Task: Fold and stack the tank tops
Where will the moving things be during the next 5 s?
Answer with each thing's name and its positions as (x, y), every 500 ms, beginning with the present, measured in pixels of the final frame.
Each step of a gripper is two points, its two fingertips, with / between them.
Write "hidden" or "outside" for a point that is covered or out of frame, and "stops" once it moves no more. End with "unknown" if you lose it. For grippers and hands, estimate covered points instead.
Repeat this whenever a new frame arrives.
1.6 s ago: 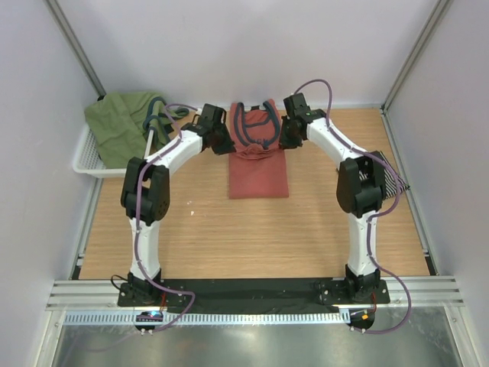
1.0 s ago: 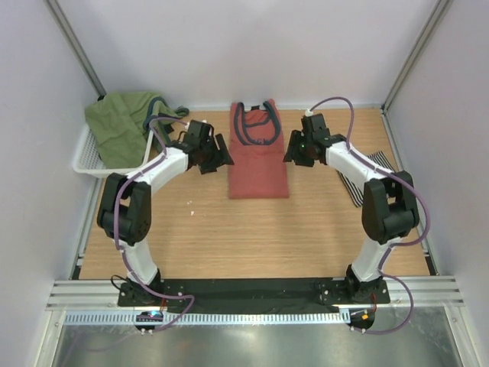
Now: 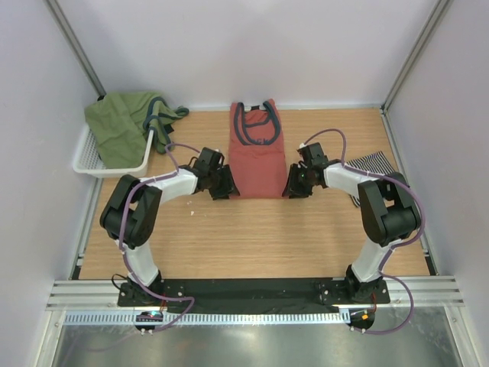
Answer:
red tank top with dark trim: (258, 151) (257, 166) (257, 181) (257, 194) (258, 200) (258, 198) (260, 200) (263, 201) (266, 200) (267, 198) (267, 192)
robot's left gripper: (230, 197)/(239, 194) (233, 200)/(233, 200) (233, 229)/(234, 229) (230, 235)/(230, 235) (233, 241)/(233, 241) (236, 239)/(236, 239) (239, 234)/(239, 234) (245, 244)/(246, 244) (244, 221)/(244, 221) (239, 196)/(239, 196) (235, 184)/(235, 184)
robot's right gripper: (283, 195)/(289, 197) (287, 200)/(287, 200) (291, 225)/(291, 225) (296, 226)/(296, 226) (301, 224)/(301, 224) (301, 214)/(301, 214) (302, 207)/(302, 207) (310, 218)/(310, 218) (302, 193)/(302, 193) (298, 170)/(298, 170) (288, 157)/(288, 157)

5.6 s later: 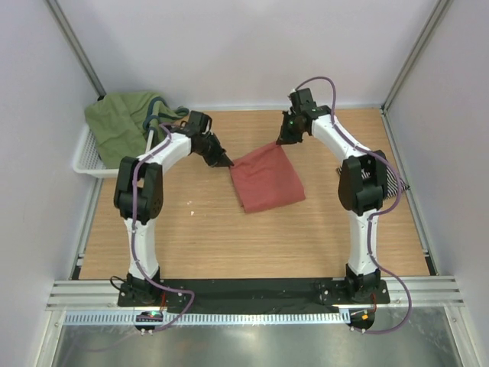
robot's left gripper: (233, 164)/(233, 164) (235, 150)/(244, 142) (231, 155)/(243, 146) (239, 152)/(248, 147) (245, 145)/(245, 145) (246, 144)/(246, 144) (257, 138)/(257, 138) (247, 143)/(253, 138) (251, 137)/(255, 134) (253, 155)/(255, 154) (247, 162)/(252, 159)
robot's right gripper: (279, 143)/(279, 143) (284, 137)/(286, 138) (285, 146)/(300, 153) (280, 139)/(293, 144) (282, 139)/(282, 139) (292, 140)/(292, 140) (299, 152)/(299, 152) (297, 142)/(308, 147) (294, 138)/(295, 139) (286, 157)/(286, 157) (292, 164)/(295, 167)

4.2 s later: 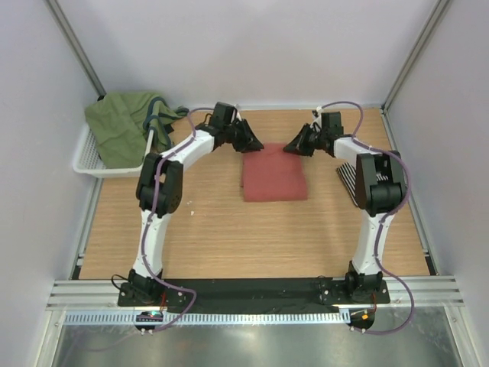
black-and-white striped tank top: (372, 179) (372, 179) (372, 179) (372, 179) (372, 179) (372, 179) (372, 179) (354, 194) (346, 198) (340, 201) (340, 201)
robot's left gripper: (260, 148)/(263, 146) (243, 156)/(246, 153) (259, 167)/(264, 165) (253, 193)/(257, 191) (238, 182)/(252, 178) (232, 182)/(247, 179) (230, 186)/(245, 183) (230, 184)/(244, 182) (269, 197)/(287, 198) (300, 218)/(319, 218) (309, 212)/(325, 211)
robot's right gripper: (285, 150)/(285, 150) (290, 157)/(291, 159) (293, 172)/(294, 174) (296, 194)/(300, 198) (313, 179)/(326, 187) (339, 163)/(356, 176) (341, 159)/(355, 168) (334, 190)/(334, 190) (339, 184)/(354, 193) (357, 192)/(370, 206) (362, 193)/(375, 207)

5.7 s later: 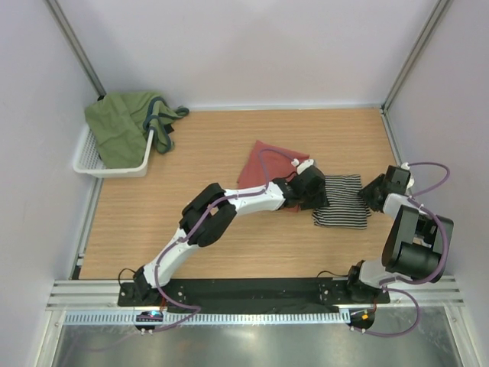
red tank top with dark trim: (273, 177) (273, 177) (273, 177) (273, 177) (273, 177) (273, 177) (273, 177) (273, 177) (275, 176) (296, 173) (366, 181)
black-and-white striped tank top: (340, 201) (339, 201) (336, 200) (332, 194) (318, 178) (290, 166) (271, 169) (271, 174) (274, 174) (295, 171) (366, 176)
robot's left gripper: (317, 206)/(328, 204) (324, 206)/(325, 206) (320, 203)/(321, 203) (321, 191)/(322, 191) (307, 176)/(307, 176) (278, 161)/(278, 160) (257, 169)/(257, 169) (250, 177)/(258, 174) (228, 169)/(244, 164) (224, 170)/(240, 164) (220, 178)/(236, 173)
robot's right gripper: (360, 194)/(365, 200) (359, 198)/(359, 199) (357, 199)/(357, 199) (354, 196)/(354, 196) (336, 178)/(337, 178) (309, 164)/(309, 164) (293, 167)/(293, 167) (295, 173)/(295, 173) (293, 174)/(302, 179) (311, 173)/(311, 173) (377, 179)/(387, 202)

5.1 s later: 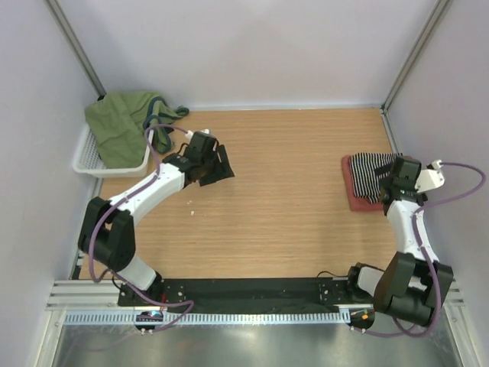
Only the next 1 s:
robot's left gripper: (217, 180)/(233, 174) (189, 196)/(213, 191) (175, 205)/(199, 201)
robot's right gripper: (383, 173)/(394, 197) (306, 171)/(329, 178) (286, 202)/(308, 202)

